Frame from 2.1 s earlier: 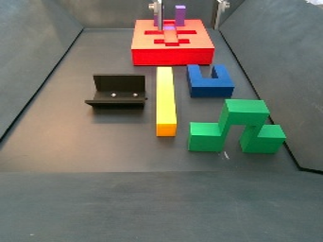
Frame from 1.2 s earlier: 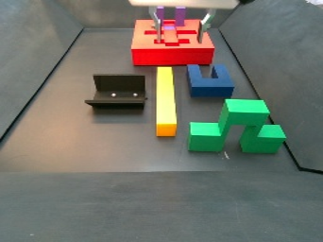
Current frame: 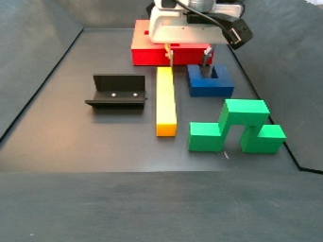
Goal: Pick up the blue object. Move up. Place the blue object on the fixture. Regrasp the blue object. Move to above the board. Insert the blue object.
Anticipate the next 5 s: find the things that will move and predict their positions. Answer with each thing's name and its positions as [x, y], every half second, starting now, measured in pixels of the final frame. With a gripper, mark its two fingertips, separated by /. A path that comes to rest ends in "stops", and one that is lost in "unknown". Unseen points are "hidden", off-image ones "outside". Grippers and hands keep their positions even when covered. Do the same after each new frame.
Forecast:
blue U-shaped block: [210, 82] [210, 82] [210, 82] [210, 82] [210, 82] [210, 80] [211, 78] [210, 75] [210, 59] [198, 46] [177, 21]
gripper: [171, 65]/[200, 65] [172, 68]/[202, 68] [175, 71]/[204, 71] [176, 71]/[205, 72] [184, 72]/[198, 72] [185, 70]/[198, 70] [185, 68]/[198, 68] [183, 68]/[196, 69] [184, 51]/[198, 52] [171, 36]/[186, 37] [149, 8]/[165, 9]

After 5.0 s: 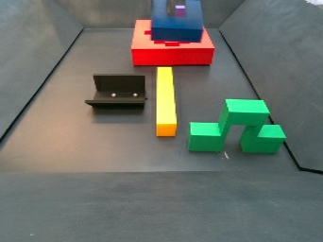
blue U-shaped block: [177, 21] [163, 26] [149, 31] [137, 38] [132, 50] [128, 62] [124, 69] [121, 72] [118, 78] stops
gripper: [149, 8]/[165, 9] [132, 5]/[150, 8] [121, 11]/[139, 14] [112, 17]/[129, 19] [108, 37]/[126, 38] [104, 46]/[121, 47] [100, 50]/[117, 52] [99, 53]/[115, 54] [93, 58]/[109, 60] [95, 60]/[111, 62] [80, 58]/[117, 61]

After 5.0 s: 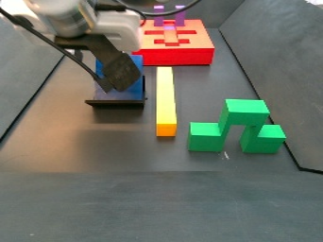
gripper: [80, 58]/[117, 61] [72, 47]/[111, 50] [71, 36]/[109, 44] [64, 35]/[103, 41] [66, 37]/[104, 39] [65, 36]/[105, 36] [76, 46]/[114, 45] [79, 55]/[116, 53] [76, 72]/[113, 68] [80, 76]/[116, 73] [82, 73]/[117, 71]

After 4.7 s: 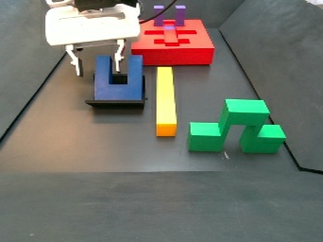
blue U-shaped block: [119, 80] [119, 80] [118, 79] [118, 77] [116, 75] [115, 73] hidden hidden hidden hidden hidden
gripper: [80, 75]/[116, 72] [82, 73]/[118, 70] [89, 72]/[111, 71] [93, 71]/[109, 70] [91, 68]/[107, 67] [93, 69]/[109, 68] [79, 21]/[98, 20] outside outside outside outside

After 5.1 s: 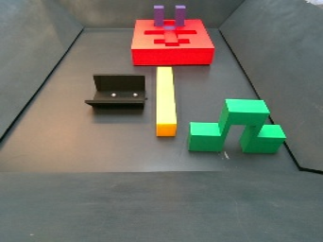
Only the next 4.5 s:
blue U-shaped block: hidden hidden hidden [166, 5] [166, 11] [167, 18] [169, 23] [173, 24] [174, 26] [174, 30]
gripper: outside outside outside outside outside [144, 9]/[158, 10] [147, 13]/[161, 14] [152, 14]/[165, 15] [153, 17]/[166, 17] [153, 28]/[166, 28]

